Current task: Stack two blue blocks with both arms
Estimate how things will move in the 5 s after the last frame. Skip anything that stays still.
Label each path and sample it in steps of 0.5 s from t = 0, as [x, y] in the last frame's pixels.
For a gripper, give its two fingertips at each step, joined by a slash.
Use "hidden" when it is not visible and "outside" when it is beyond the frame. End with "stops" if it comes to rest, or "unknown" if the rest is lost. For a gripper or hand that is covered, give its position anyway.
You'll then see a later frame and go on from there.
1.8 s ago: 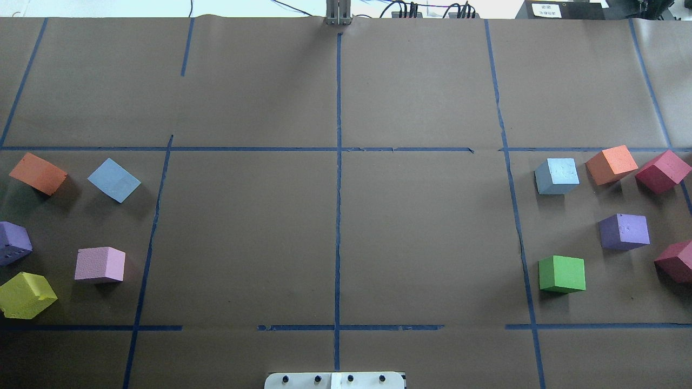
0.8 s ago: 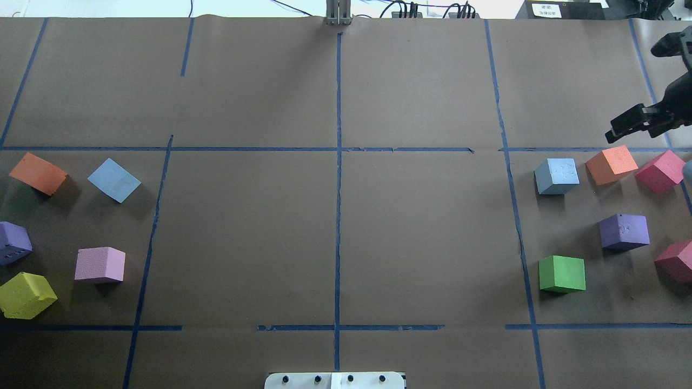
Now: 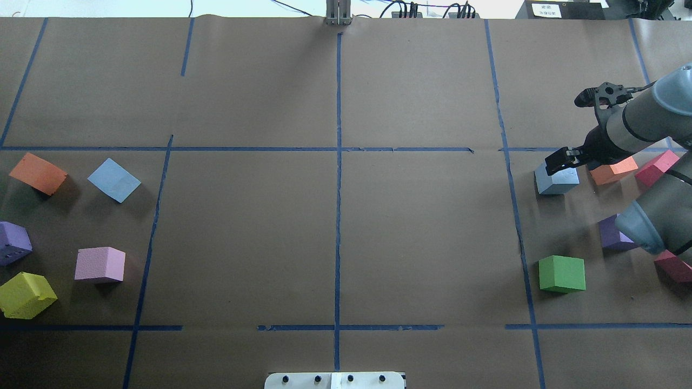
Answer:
light blue block: [557, 176] [557, 177] [550, 175] [472, 170] [379, 167] [330, 178] stops
robot's right gripper: [549, 171]/[586, 166] [545, 185]/[582, 179] [538, 186]/[567, 181] [480, 169]/[502, 167] [355, 171]/[379, 172] [320, 185]/[343, 187] [309, 181]/[347, 183] [310, 151]/[352, 156] [405, 112]/[449, 110] [576, 120]/[616, 106] outside

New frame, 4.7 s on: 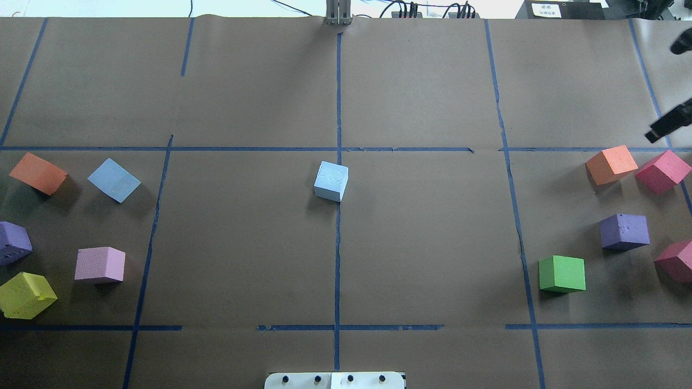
light blue block: [114, 179] [114, 179] [114, 179] [114, 179] [114, 180] [118, 182] [154, 165] [196, 156] [252, 161] [308, 166] [330, 168]
robot's left gripper: outside outside [33, 142]/[53, 168] [72, 170]/[97, 191] [96, 174]/[123, 191] [112, 177]/[134, 190] [135, 169]/[153, 178] [206, 151]/[226, 156] [299, 166]/[322, 169] [323, 167]/[346, 170] [323, 166]/[345, 170]
robot's right gripper: [652, 139]/[689, 121] outside outside stops

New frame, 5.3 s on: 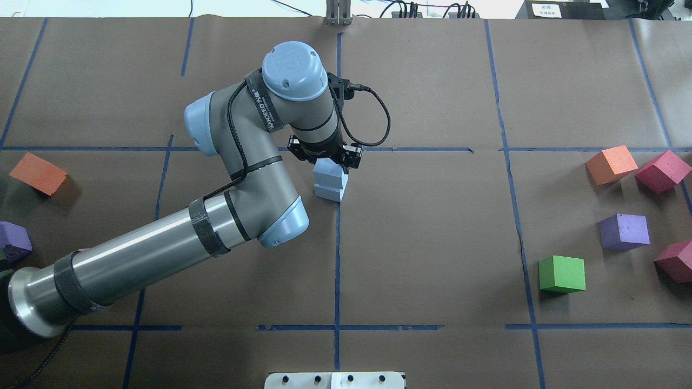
robot's left gripper: [322, 167]/[345, 170] [312, 163]/[352, 170] [285, 143]/[327, 153] [135, 105]/[171, 123] outside outside outside stops

